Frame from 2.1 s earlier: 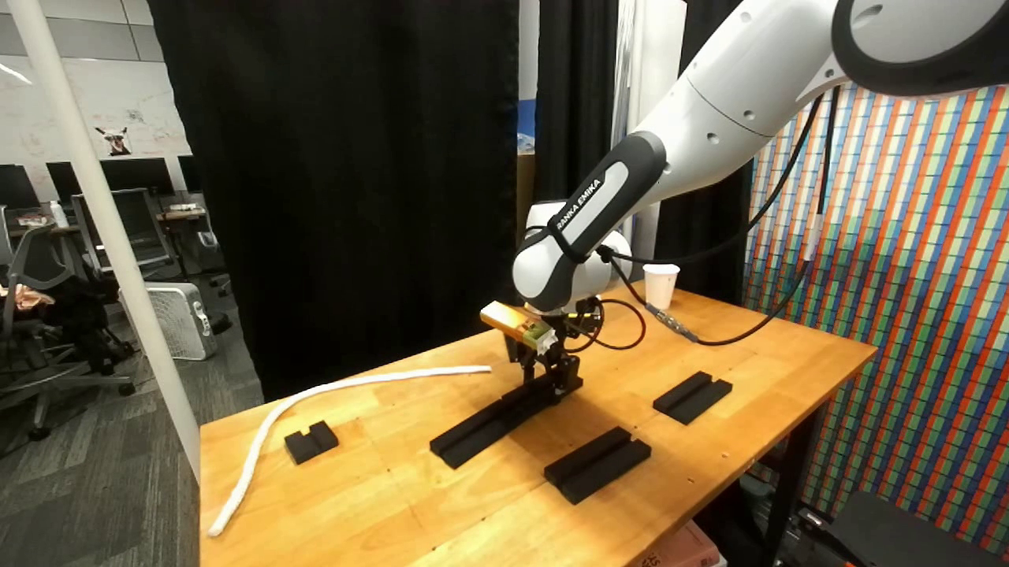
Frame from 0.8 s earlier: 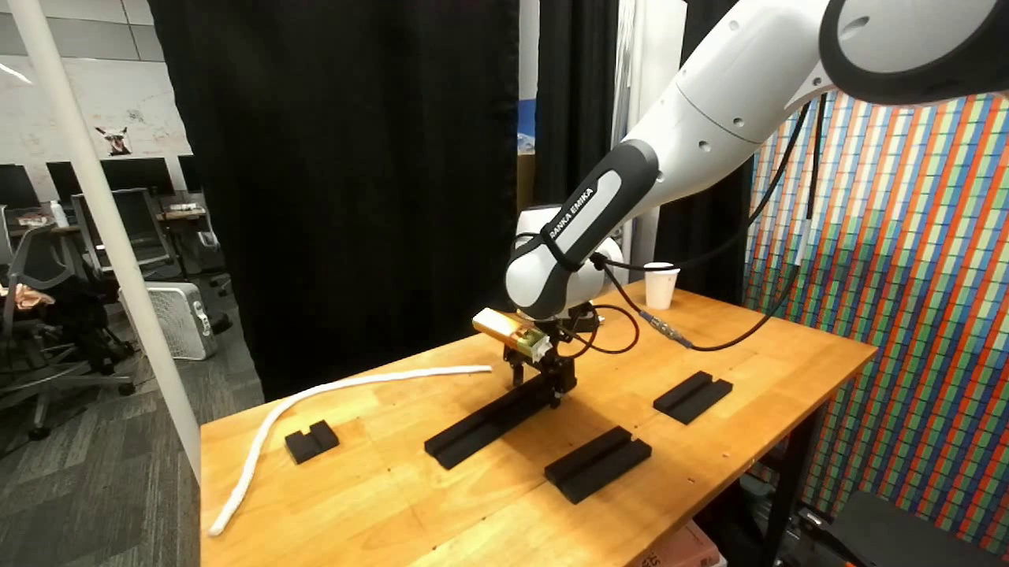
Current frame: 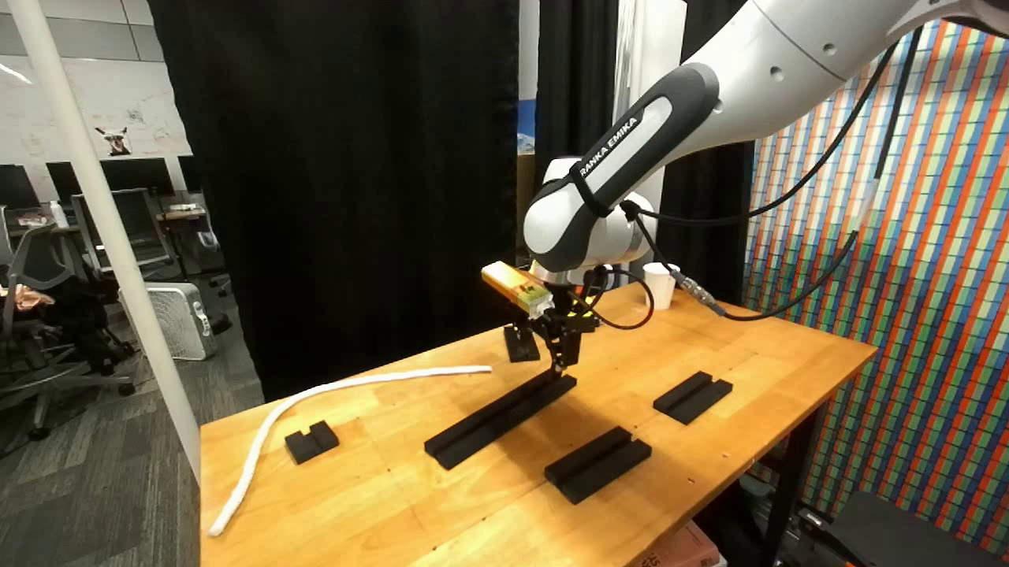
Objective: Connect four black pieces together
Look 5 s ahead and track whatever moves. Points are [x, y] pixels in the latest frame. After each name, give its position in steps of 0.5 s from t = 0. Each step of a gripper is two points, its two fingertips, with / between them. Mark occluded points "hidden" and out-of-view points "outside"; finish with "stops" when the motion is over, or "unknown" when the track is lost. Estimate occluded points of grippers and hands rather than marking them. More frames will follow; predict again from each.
black grooved track piece: [598, 465] [598, 465] [609, 468] [632, 476] stops
gripper: [554, 379]/[525, 354] [541, 426]/[516, 393] [579, 468]/[553, 431] [616, 472]/[584, 434] [634, 455]/[595, 420] [636, 478]/[591, 441] [654, 497]/[604, 459] [640, 486]/[592, 448] [632, 497]/[582, 457] [629, 507]/[577, 467] [630, 506]/[580, 466]

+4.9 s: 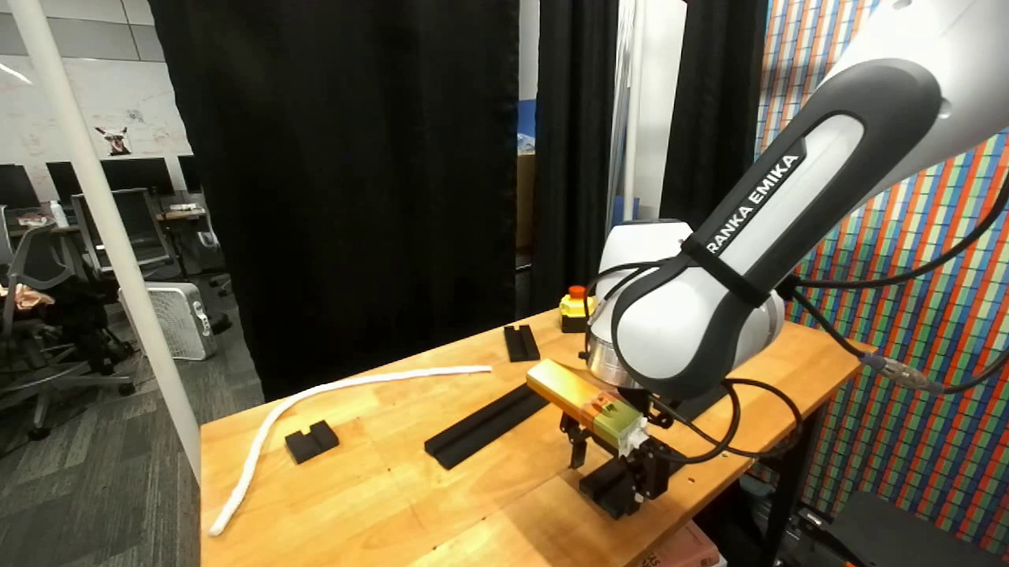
black grooved track piece: [632, 476] [632, 475] [626, 468] [637, 444] [655, 397] [637, 332] [615, 330] [594, 328] [585, 334] [584, 344] [582, 353]
gripper: [629, 508]/[578, 467] [637, 500]/[589, 461] [637, 490]/[601, 460] [644, 468]/[612, 442] [666, 413]/[633, 393] [656, 342]/[622, 329] [636, 329]/[604, 319] [607, 338]/[578, 328] [596, 351]/[569, 339] [596, 363]/[571, 350] [591, 368]/[567, 354]

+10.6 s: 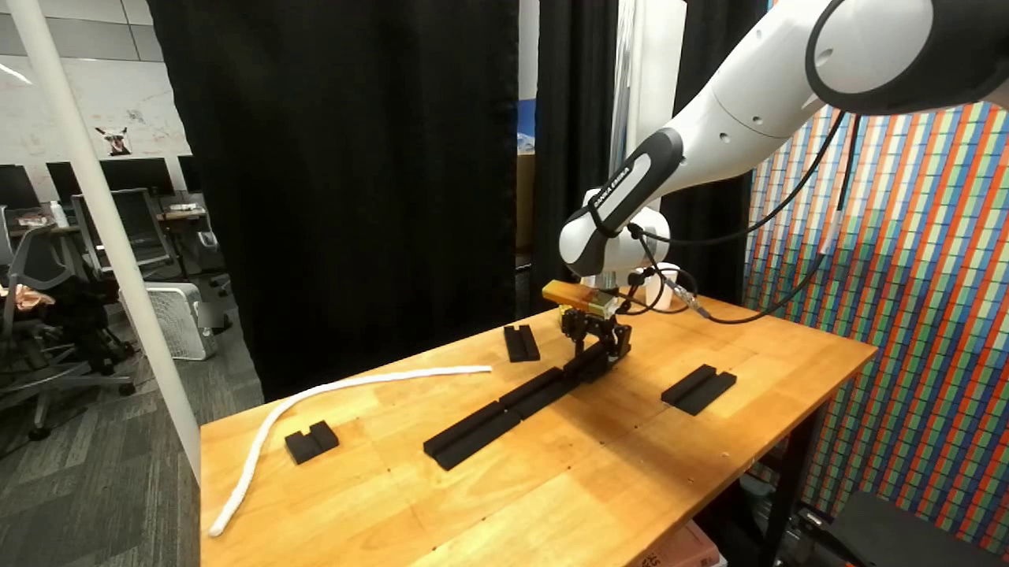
black grooved track piece: [596, 361] [593, 361] [588, 361] [586, 361] stops
gripper: [608, 370]/[582, 359] [604, 370]/[578, 359] [598, 370]/[573, 358] [597, 373]/[572, 361] [592, 372]/[567, 360] stops

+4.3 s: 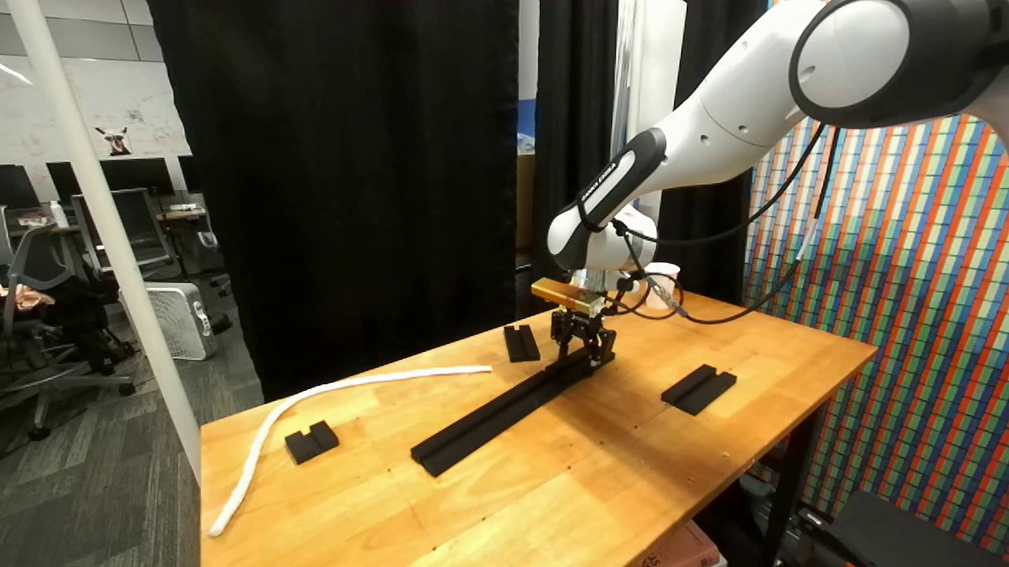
gripper: [590, 375]/[565, 363] [590, 376]/[565, 364] [588, 374]/[565, 362] [587, 373]/[563, 362] [574, 379]/[549, 368] [572, 379]/[547, 368] [573, 382]/[539, 367] [583, 355]/[548, 339] [626, 347]/[590, 327] [678, 383]/[636, 360] [705, 400]/[659, 378]

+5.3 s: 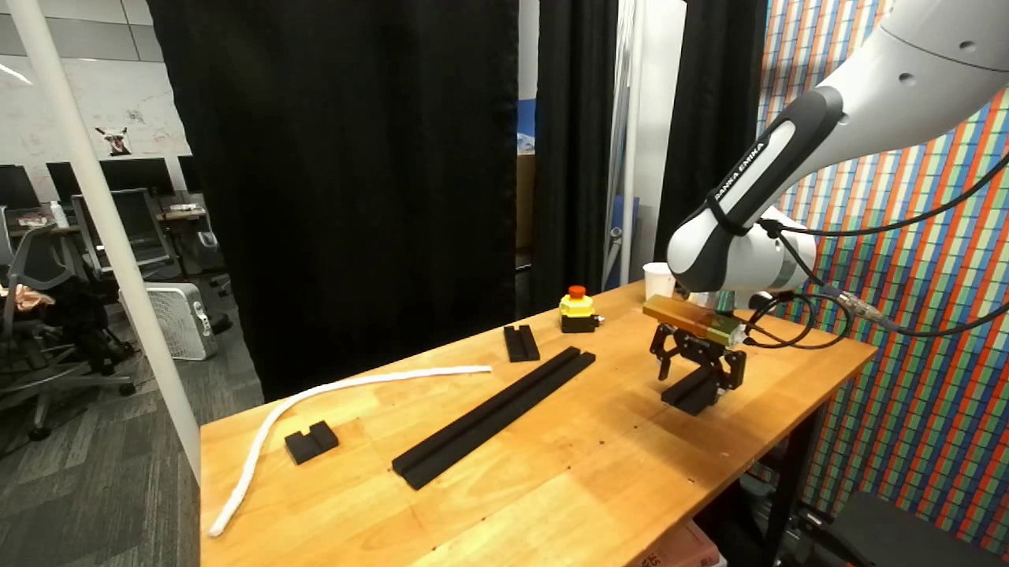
black grooved track piece: [698, 389] [700, 390] [702, 391] [703, 391] [699, 384] [688, 367] [677, 351] [657, 329] [626, 315] [608, 316] [604, 322]
gripper: [712, 403]/[665, 380] [722, 405]/[673, 384] [733, 407]/[683, 388] [735, 401]/[685, 384] [733, 398]/[684, 383] [720, 394]/[683, 383] [705, 369]/[671, 358] [674, 334]/[644, 323] [643, 320]/[617, 309] [620, 324]/[597, 313] [615, 332]/[593, 321]

